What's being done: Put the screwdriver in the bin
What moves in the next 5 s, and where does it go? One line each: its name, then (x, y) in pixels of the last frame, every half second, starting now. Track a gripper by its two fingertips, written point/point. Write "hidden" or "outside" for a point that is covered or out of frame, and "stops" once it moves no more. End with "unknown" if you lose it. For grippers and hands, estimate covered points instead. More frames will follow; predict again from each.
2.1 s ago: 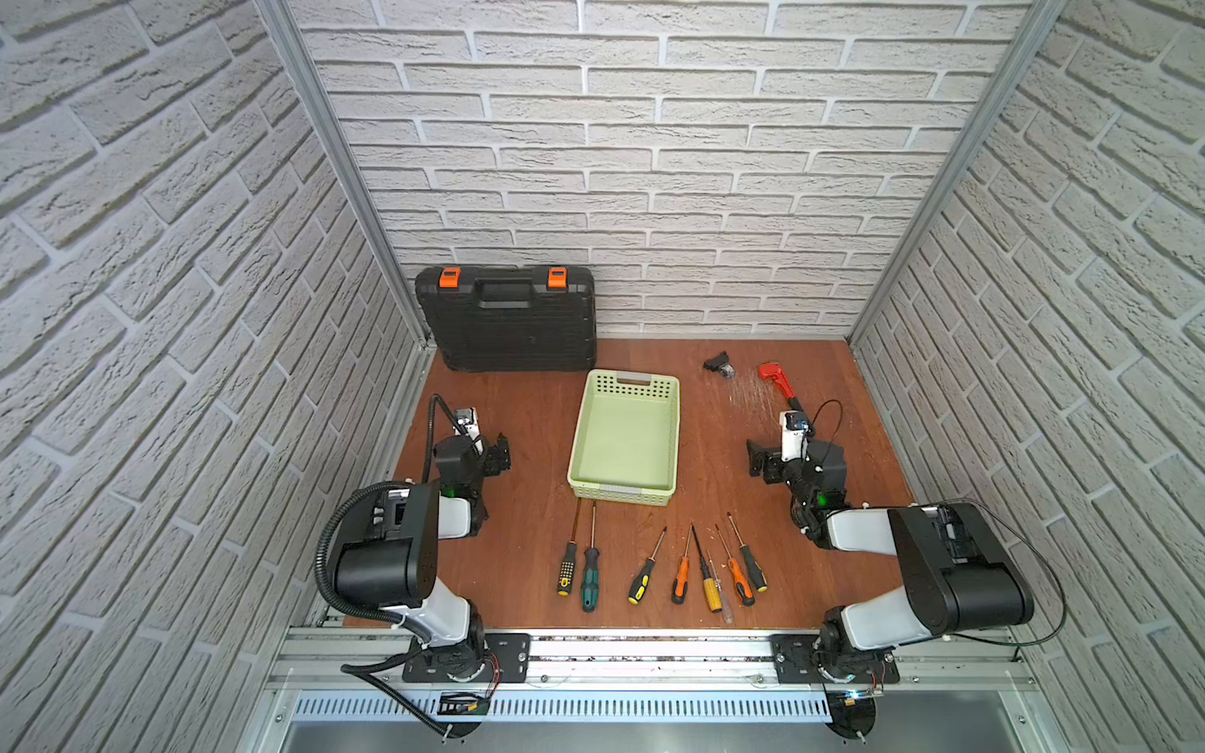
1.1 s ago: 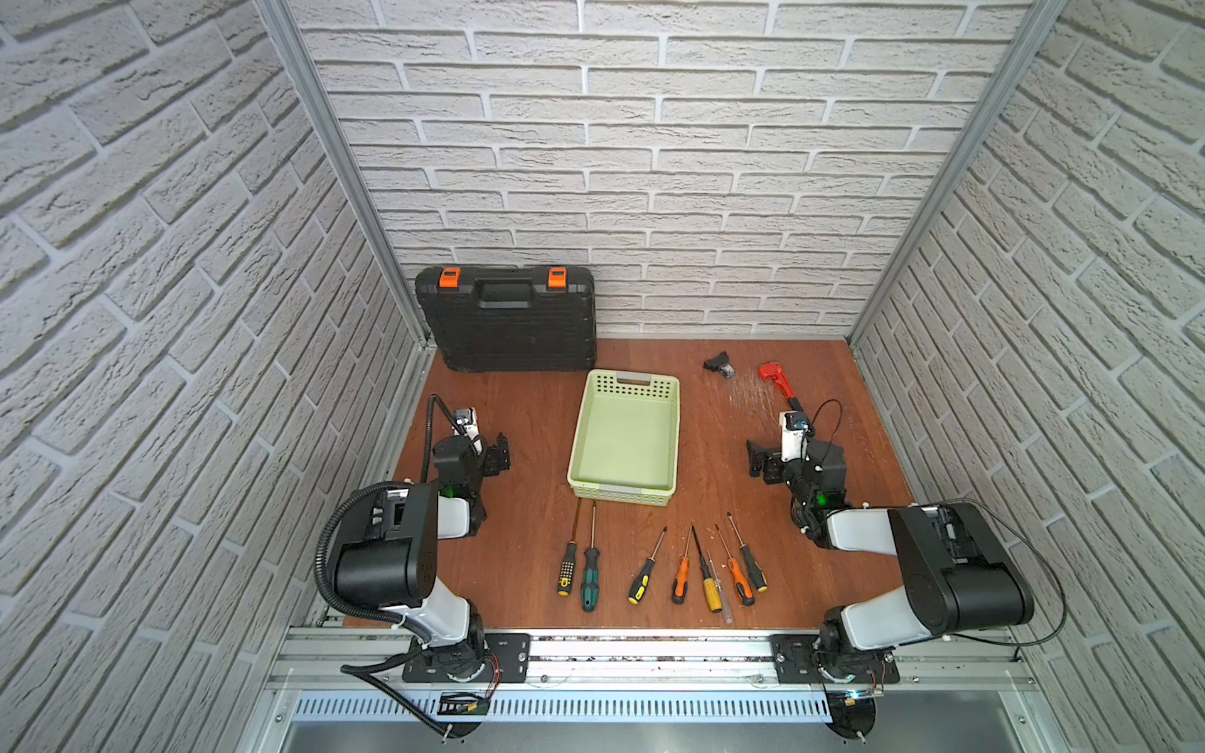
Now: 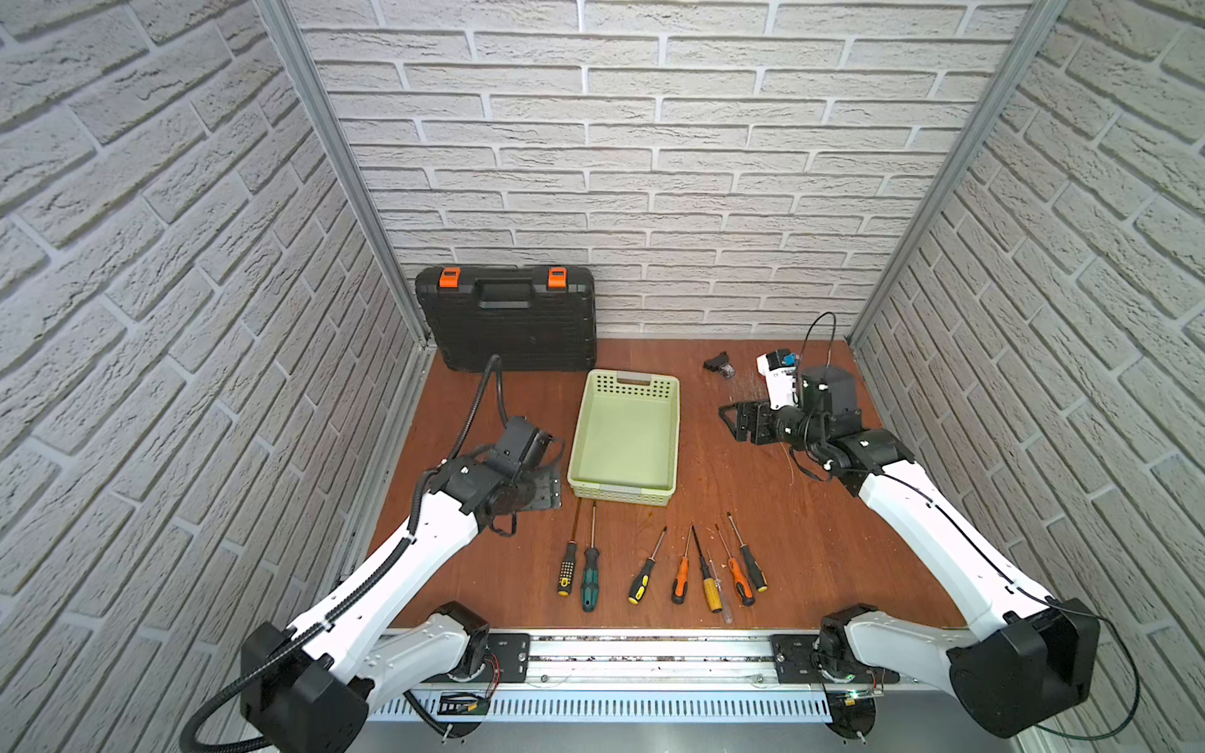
black screwdriver with yellow dots: (569, 555) (569, 555) (569, 555) (569, 555) (563, 553) (568, 491) (573, 429) (604, 427) (614, 435) (617, 442) (619, 448)
robot's left gripper: (511, 495)/(553, 486) (535, 563)/(572, 556) (545, 573)/(576, 567) (548, 578)/(575, 573) (556, 577)/(568, 575) (523, 563)/(535, 557) (552, 446)/(563, 441) (607, 447)/(618, 445) (611, 459)/(622, 459) (614, 462)/(624, 461) (608, 467)/(629, 465)
robot's right gripper: (721, 407)/(754, 403) (699, 401)/(728, 397) (699, 403)/(727, 400) (699, 405)/(726, 402) (699, 406)/(724, 403) (702, 407)/(728, 404) (719, 425)/(746, 421) (720, 446)/(747, 442) (722, 492)/(751, 489) (728, 510)/(757, 508) (731, 521)/(762, 522)

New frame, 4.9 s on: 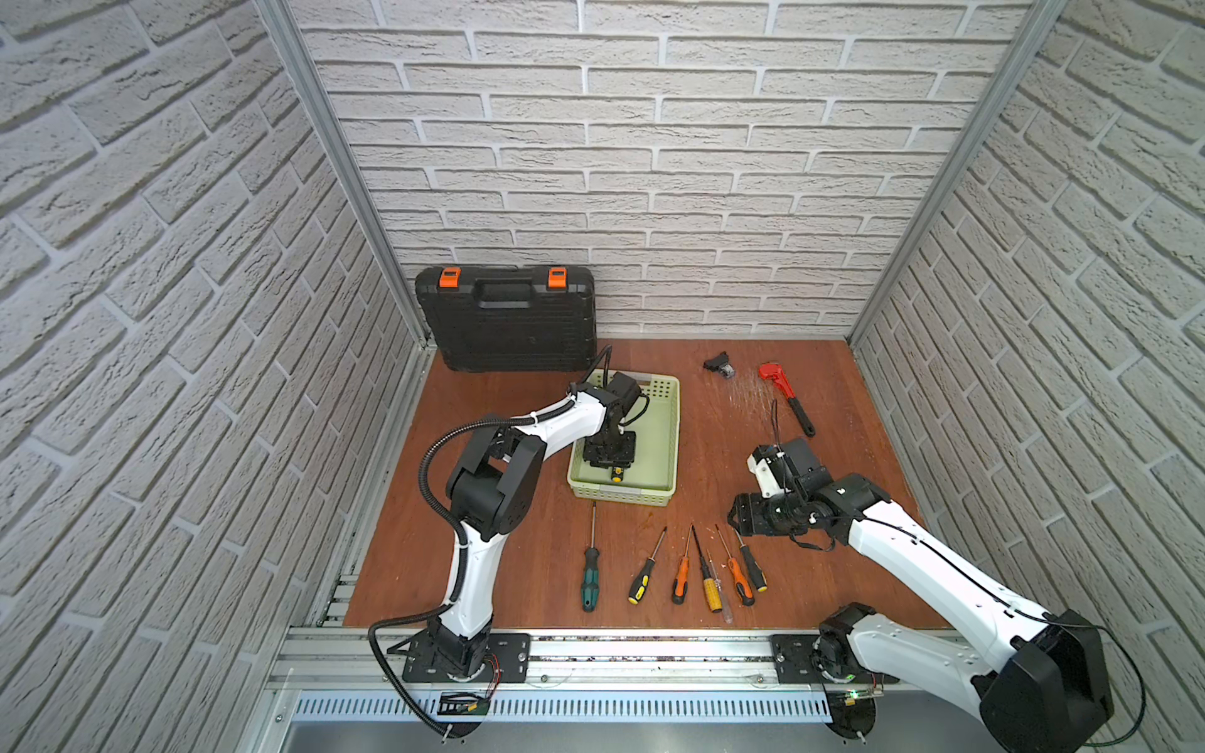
black screwdriver with yellow cap: (747, 555) (747, 555) (747, 555) (747, 555) (738, 529) (716, 473) (671, 444) (633, 446) (633, 454) stops
robot's left gripper: (610, 467)/(626, 466) (607, 445)/(635, 443) (580, 441)/(612, 438) (558, 445)/(589, 439) (552, 447)/(582, 440) (529, 442)/(560, 432) (511, 461)/(543, 449) (490, 477)/(525, 461) (495, 501)/(529, 485) (507, 525)/(540, 510) (547, 567)/(576, 561)
robot's right gripper: (729, 517)/(760, 517) (742, 532)/(768, 533) (743, 547)/(768, 547) (742, 556)/(762, 557) (746, 561)/(754, 561) (730, 501)/(738, 501) (654, 444)/(661, 444) (627, 450)/(633, 450) (629, 457)/(635, 457) (622, 454)/(637, 456) (631, 423)/(647, 422)

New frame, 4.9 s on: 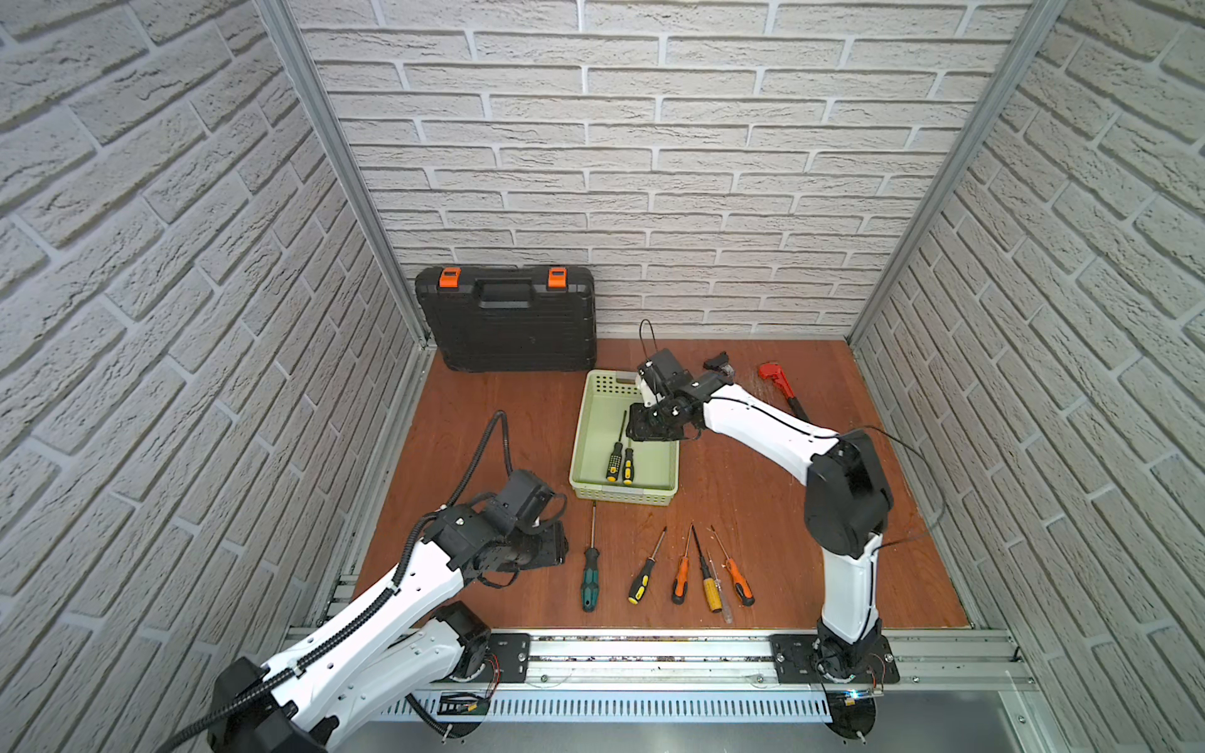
green-handled screwdriver: (591, 563) (591, 563) (591, 563) (588, 563) (554, 517) (586, 447) (599, 437) stops
robot's left gripper: (538, 555)/(566, 547) (569, 582)/(600, 580) (585, 579)/(608, 577) (585, 577)/(598, 576) (547, 544)/(560, 540) (590, 445)/(603, 445) (595, 453)/(607, 453) (599, 454)/(610, 454) (598, 456)/(609, 455) (595, 449)/(615, 447) (599, 432)/(622, 430)
robot's right gripper: (626, 430)/(642, 430) (659, 456)/(676, 452) (677, 483)/(695, 479) (684, 482)/(701, 477) (694, 492)/(712, 487) (724, 514)/(742, 511) (734, 541)/(753, 538) (726, 553)/(747, 551) (725, 563)/(746, 561) stops

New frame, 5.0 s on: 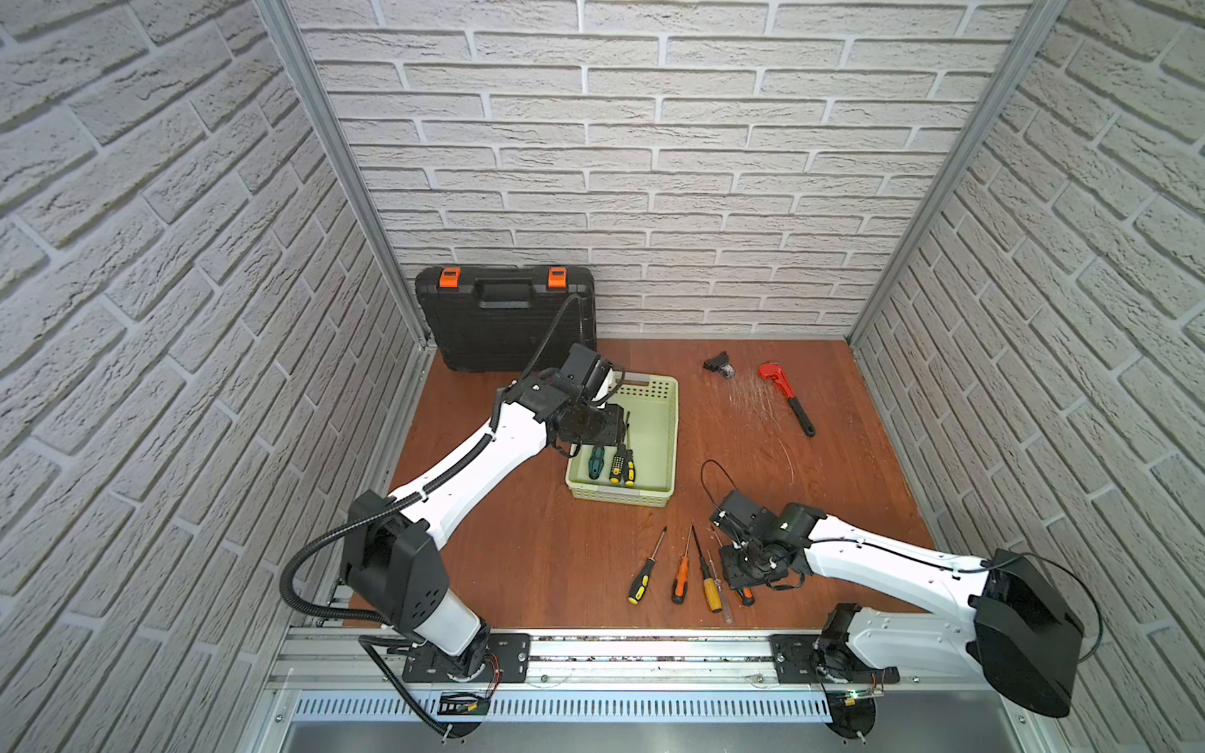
orange and black screwdriver: (734, 570) (731, 572) (724, 523) (654, 459) (639, 453) stops
robot's left gripper: (599, 433)/(622, 431) (578, 432)/(604, 430) (555, 487)/(585, 482) (547, 519)/(577, 513) (533, 522)/(564, 515) (527, 519)/(559, 513) (540, 529)/(571, 525) (604, 579)/(631, 586) (624, 574)/(652, 582) (629, 586)/(651, 593) (638, 591)/(649, 594)
robot's right gripper: (725, 573)/(746, 569) (727, 575)/(735, 573) (723, 533)/(730, 532) (635, 451)/(642, 450) (635, 456)/(641, 456) (636, 460)/(643, 460) (632, 454)/(646, 454) (654, 464)/(670, 460) (696, 505)/(713, 500) (703, 515)/(721, 511) (709, 513)/(727, 510)

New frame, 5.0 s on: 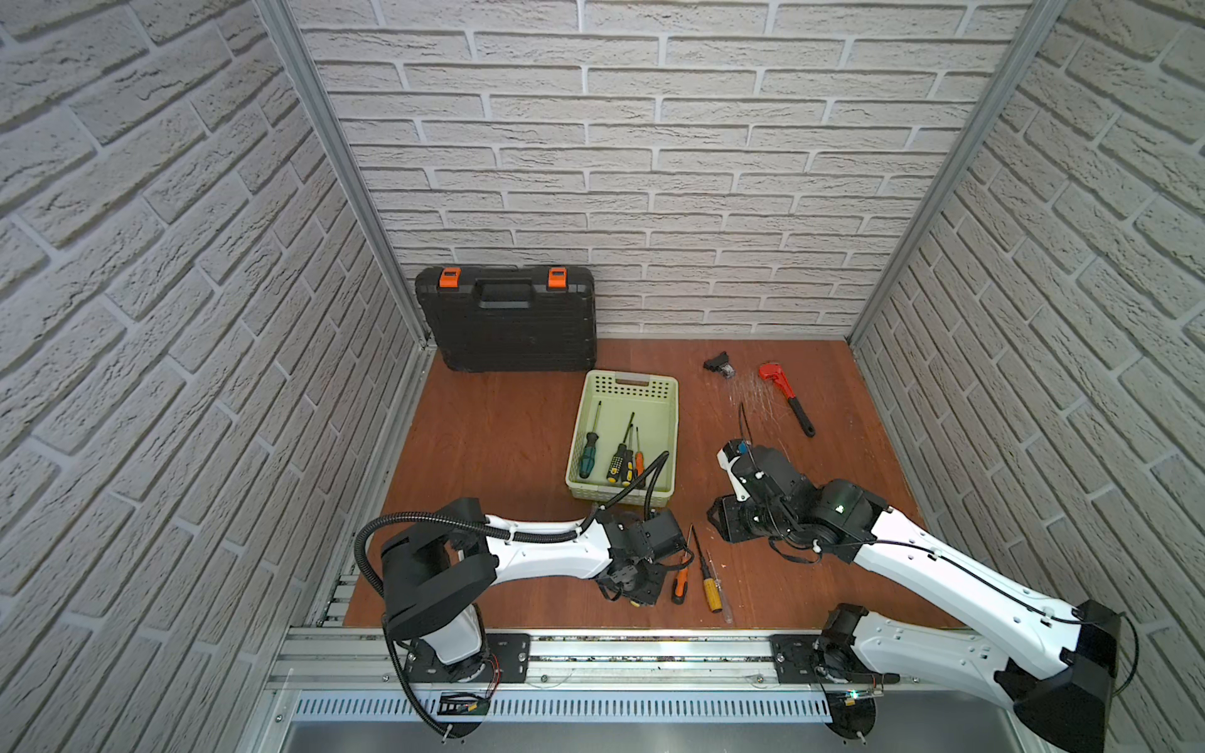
black and yellow screwdriver: (646, 570) (618, 563) hidden hidden (661, 450) stops
robot's left gripper: (638, 591)/(649, 594) (610, 585)/(621, 587) (614, 463)/(625, 461) (645, 454)/(655, 453) (655, 467)/(665, 466) (652, 468)/(668, 466) (634, 457)/(656, 456) (624, 504)/(648, 507) (621, 500)/(646, 502) (618, 498)/(643, 499) (605, 492)/(630, 492)
robot's right gripper: (709, 513)/(727, 509) (710, 503)/(728, 500) (709, 494)/(725, 492) (713, 514)/(730, 511) (714, 521)/(730, 519) (715, 524)/(732, 522) (720, 535)/(737, 533) (723, 576)/(741, 574) (715, 577)/(732, 575) (713, 576)/(723, 575) (721, 562)/(723, 562)

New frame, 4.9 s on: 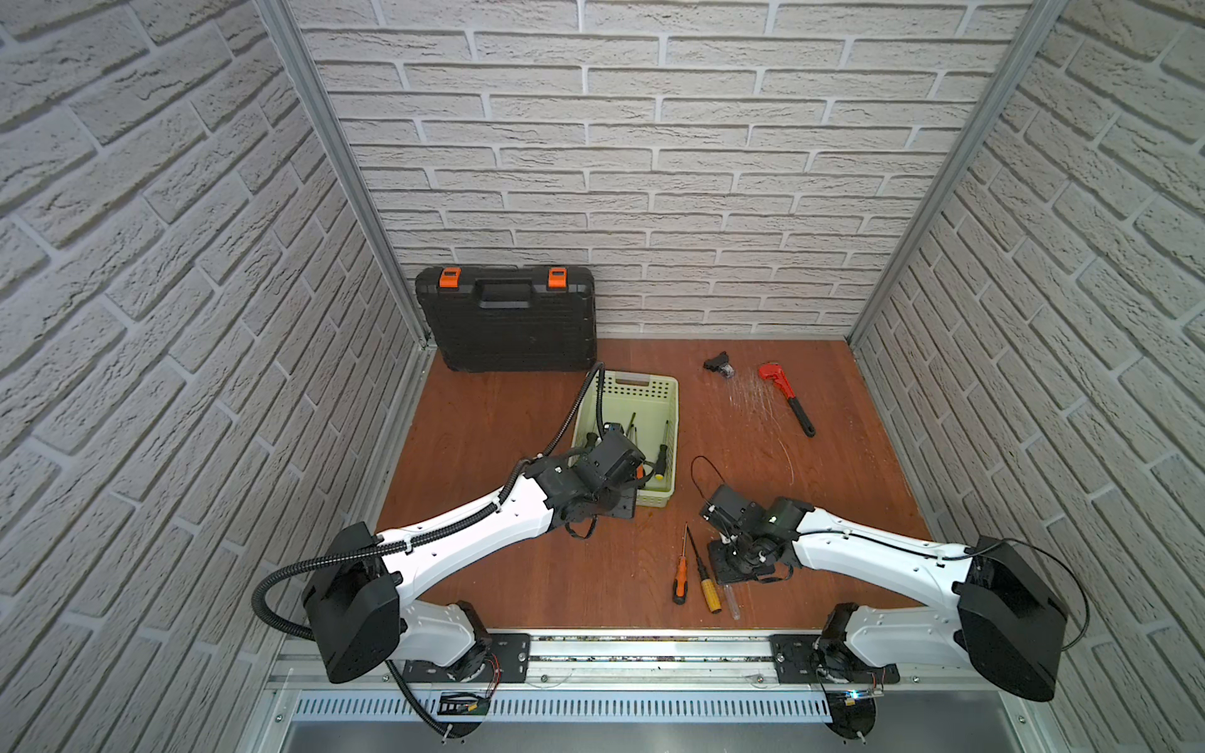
small clear screwdriver: (729, 591) (723, 550) (666, 450) (646, 444) (648, 450) stops
robot's left gripper: (607, 493)/(632, 493) (592, 485)/(617, 482) (568, 481)/(594, 477) (536, 486)/(564, 483) (531, 489)/(559, 485) (534, 493)/(564, 489) (586, 531)/(613, 531) (645, 566)/(674, 571) (667, 573)/(693, 578) (674, 579)/(687, 581) (663, 573)/(672, 575)
robot's right gripper: (721, 568)/(723, 567) (717, 527)/(719, 527) (657, 439)/(660, 439) (635, 440)/(637, 440) (643, 443)/(645, 442) (639, 448)/(648, 447) (646, 426)/(656, 425) (709, 498)/(721, 495) (735, 517)/(751, 513) (741, 526)/(758, 523) (737, 527)/(752, 525)

